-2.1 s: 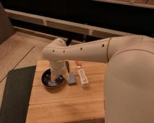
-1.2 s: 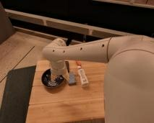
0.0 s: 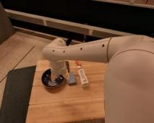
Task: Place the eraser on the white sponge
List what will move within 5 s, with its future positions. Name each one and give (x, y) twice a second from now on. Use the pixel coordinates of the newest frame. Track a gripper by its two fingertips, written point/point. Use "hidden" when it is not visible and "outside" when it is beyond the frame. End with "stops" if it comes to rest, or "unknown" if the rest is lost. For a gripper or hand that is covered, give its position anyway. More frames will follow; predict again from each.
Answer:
robot's right gripper: (54, 81)/(69, 79) (57, 71)/(71, 67) (57, 68)/(72, 64) (63, 61)/(76, 57) (63, 61)/(76, 59) (63, 61)/(75, 58) (62, 61)/(73, 58) (62, 63)/(73, 58) (61, 66)/(72, 61) (61, 69)/(71, 65) (61, 69)/(71, 66)

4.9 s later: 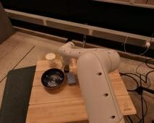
black rectangular eraser: (66, 67) (66, 67) (66, 67) (66, 67) (66, 67) (66, 64) (67, 67) (68, 71) (69, 75) (70, 76) (70, 77)
robot's right gripper: (61, 69)/(71, 66) (60, 67)/(70, 64) (59, 68)/(69, 64) (61, 69)/(68, 65) (65, 67)/(66, 67) (65, 63)/(65, 63) (66, 66)/(67, 66) (67, 70)/(67, 70) (68, 73)/(69, 73) (68, 76)/(71, 75) (64, 77)/(75, 74)

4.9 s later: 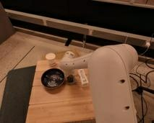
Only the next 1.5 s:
glossy black bowl: (53, 79) (51, 79) (50, 79) (49, 79)
robot's right gripper: (65, 77)/(74, 74) (62, 78)/(76, 73) (63, 77)/(76, 72) (62, 71)/(76, 67)

